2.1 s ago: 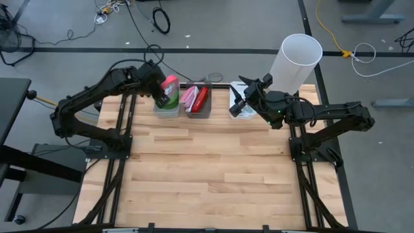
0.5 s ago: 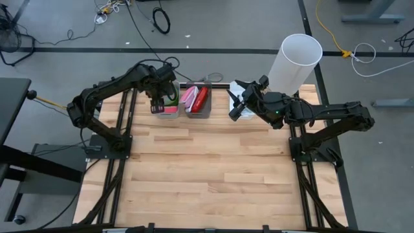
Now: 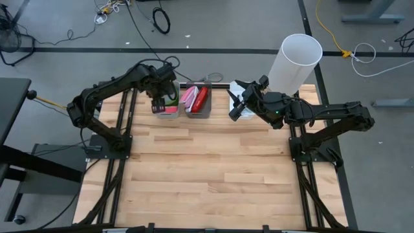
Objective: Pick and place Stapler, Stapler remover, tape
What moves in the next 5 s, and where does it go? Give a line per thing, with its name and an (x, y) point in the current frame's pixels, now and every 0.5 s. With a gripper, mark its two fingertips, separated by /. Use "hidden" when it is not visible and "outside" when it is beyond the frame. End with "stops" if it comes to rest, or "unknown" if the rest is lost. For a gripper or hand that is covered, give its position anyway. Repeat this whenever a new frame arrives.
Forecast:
robot's left gripper: (159, 94)/(160, 102) (170, 92)/(172, 98) (181, 89)/(182, 90) (204, 92)/(204, 92) (219, 117)/(219, 117) (204, 125)/(204, 125) (183, 126)/(183, 126) (173, 124)/(173, 124) (171, 122)/(171, 122) (170, 124)/(170, 124) (162, 121)/(162, 121)
robot's right gripper: (228, 90)/(236, 81) (221, 100)/(226, 90) (227, 99)/(230, 94) (232, 114)/(232, 114) (240, 122)/(240, 122) (246, 130)/(246, 130) (251, 129)/(251, 129) stops

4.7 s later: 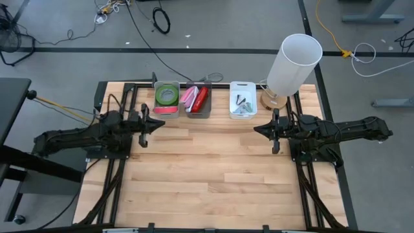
robot's left gripper: (166, 123)/(166, 123) (160, 115)/(160, 115) (162, 120)/(162, 120) (163, 133)/(163, 133) (163, 136)/(163, 137) stops

